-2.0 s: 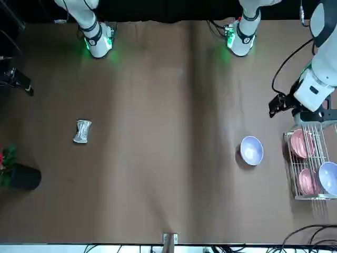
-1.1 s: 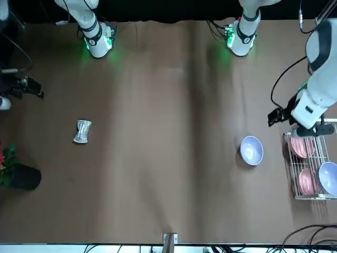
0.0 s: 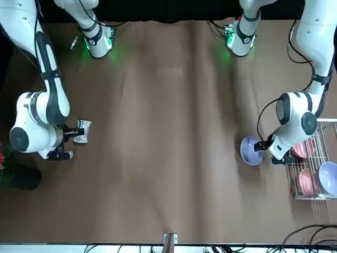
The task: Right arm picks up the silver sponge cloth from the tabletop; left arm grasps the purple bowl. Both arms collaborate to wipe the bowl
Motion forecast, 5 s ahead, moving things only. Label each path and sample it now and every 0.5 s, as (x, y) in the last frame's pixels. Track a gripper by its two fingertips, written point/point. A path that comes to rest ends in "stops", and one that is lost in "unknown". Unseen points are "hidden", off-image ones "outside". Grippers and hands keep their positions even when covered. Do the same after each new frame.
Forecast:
silver sponge cloth: (82, 131) (82, 131) (82, 131) (83, 131) (82, 130) (81, 134) (79, 139) (105, 138) (130, 137) (145, 137) (149, 135)
purple bowl: (252, 151) (252, 151) (252, 151) (253, 151) (251, 154) (208, 141) (165, 128) (159, 131) (152, 135) stops
left gripper: (84, 131)/(84, 133) (85, 128)/(85, 132) (85, 129)/(84, 132) (85, 129)/(84, 132) (84, 130)/(83, 132) (82, 133)/(82, 135) (80, 135)/(80, 139) (105, 135)/(105, 138) (131, 134)/(131, 137) (145, 135)/(145, 139) (149, 134)/(149, 137)
right gripper: (254, 147)/(256, 151) (257, 147)/(259, 152) (259, 147)/(260, 151) (260, 148)/(261, 151) (259, 149)/(261, 152) (215, 135)/(216, 139) (170, 122)/(172, 125) (163, 126)/(165, 130) (157, 131)/(159, 134) stops

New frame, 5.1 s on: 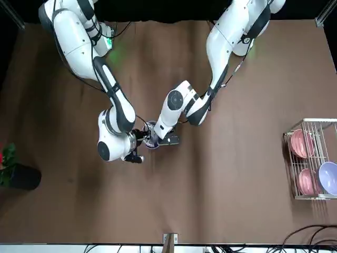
silver sponge cloth: (150, 135) (150, 134) (149, 133) (148, 132) (143, 128) (131, 132) (112, 139) (85, 139) (81, 137) stops
purple bowl: (152, 135) (152, 135) (152, 135) (152, 134) (152, 135) (154, 136) (168, 141) (209, 150) (242, 153) (252, 150) (253, 149)
left gripper: (151, 133)/(151, 137) (150, 133)/(150, 136) (150, 133)/(150, 135) (149, 131)/(149, 134) (144, 126)/(145, 129) (132, 131)/(133, 134) (112, 138)/(112, 141) (84, 137)/(84, 140) (80, 135)/(80, 138) (80, 134)/(78, 138) (68, 132)/(66, 137)
right gripper: (156, 131)/(158, 134) (156, 131)/(158, 134) (156, 131)/(158, 134) (156, 131)/(158, 134) (156, 131)/(158, 134) (158, 132)/(161, 135) (173, 136)/(175, 139) (214, 147)/(216, 150) (248, 150)/(249, 153) (257, 145)/(258, 150) (257, 147)/(259, 152)

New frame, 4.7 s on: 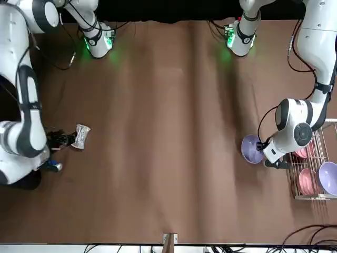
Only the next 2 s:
left gripper: (76, 134)/(75, 139) (59, 129)/(56, 133) (28, 101)/(26, 104) (25, 92)/(23, 96) (28, 89)/(26, 92)
right gripper: (257, 144)/(259, 150) (258, 147)/(260, 152) (267, 132)/(269, 137) (271, 121)/(273, 126) (273, 117)/(275, 121)

